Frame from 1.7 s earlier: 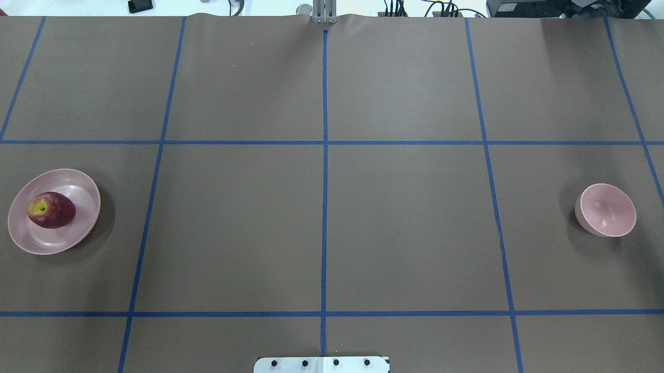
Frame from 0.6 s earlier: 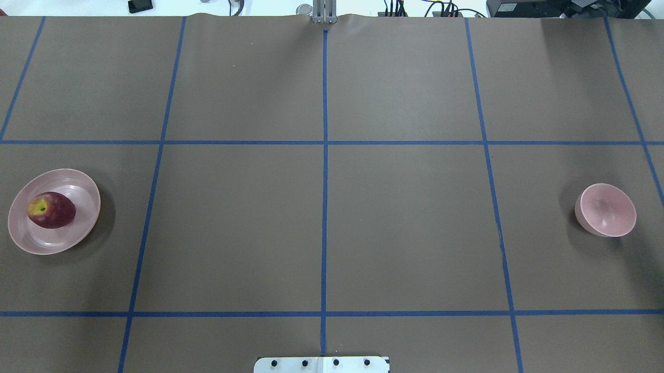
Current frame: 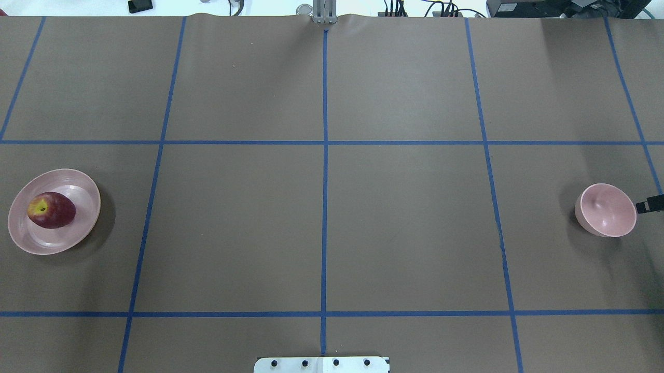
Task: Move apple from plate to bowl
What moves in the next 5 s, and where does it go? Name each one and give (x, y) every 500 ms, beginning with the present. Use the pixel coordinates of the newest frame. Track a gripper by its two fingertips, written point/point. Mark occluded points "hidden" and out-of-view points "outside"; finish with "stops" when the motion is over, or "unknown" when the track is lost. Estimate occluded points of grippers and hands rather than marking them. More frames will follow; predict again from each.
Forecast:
small pink bowl: (606, 210) (606, 210) (599, 206) (590, 202) (504, 188) (404, 172) (349, 172) (328, 183) (321, 189) stops
robot's right gripper: (637, 208)/outside (619, 210)/(646, 208) (617, 209)/(630, 208) (611, 205)/(612, 205) (536, 162)/(538, 162) (422, 162)/(424, 162) (354, 185)/(356, 186) (344, 193)/(346, 193) (342, 194)/(350, 196) (326, 169)/(359, 178) (391, 112)/(432, 120)

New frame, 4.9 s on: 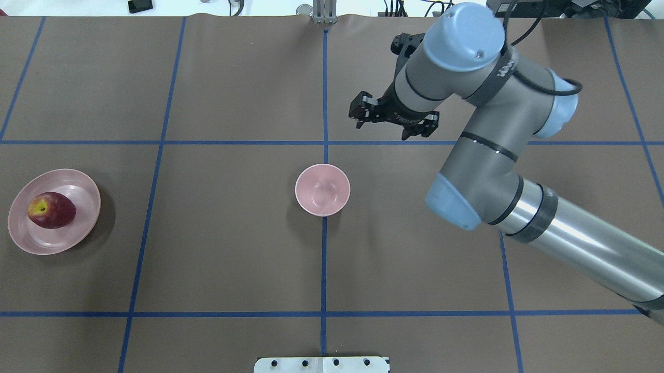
red apple: (51, 210) (51, 210) (51, 210) (51, 210) (51, 210) (51, 210) (51, 211) (52, 211) (56, 210) (76, 209) (188, 205)
robot's left gripper: outside outside outside outside (22, 159)/(55, 170) (29, 188)/(62, 200) (35, 199)/(67, 210) (41, 207)/(73, 218) (47, 209)/(76, 218) (66, 193)/(97, 201) (170, 199)/(207, 203)
robot's right gripper: (361, 126)/(401, 136) (479, 94)/(521, 92) (615, 108)/(654, 98) outside outside outside stops

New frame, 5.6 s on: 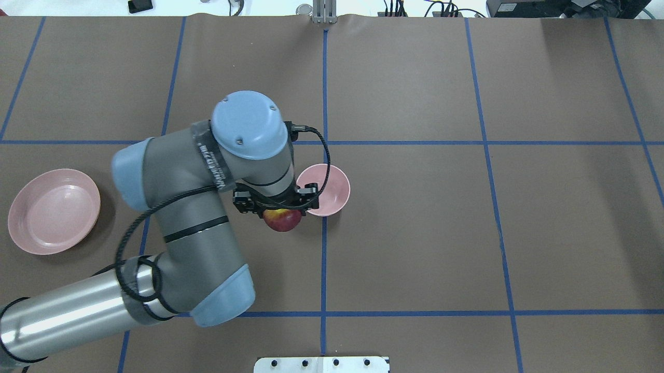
red apple: (282, 213) (301, 205) (320, 196) stops
robot's left gripper: (290, 210)/(326, 207) (308, 202)/(343, 199) (311, 197)/(344, 194) (308, 194)/(341, 191) (305, 193)/(343, 190) (294, 178)/(334, 175) (197, 147)/(239, 151) (42, 134)/(84, 147) outside outside outside

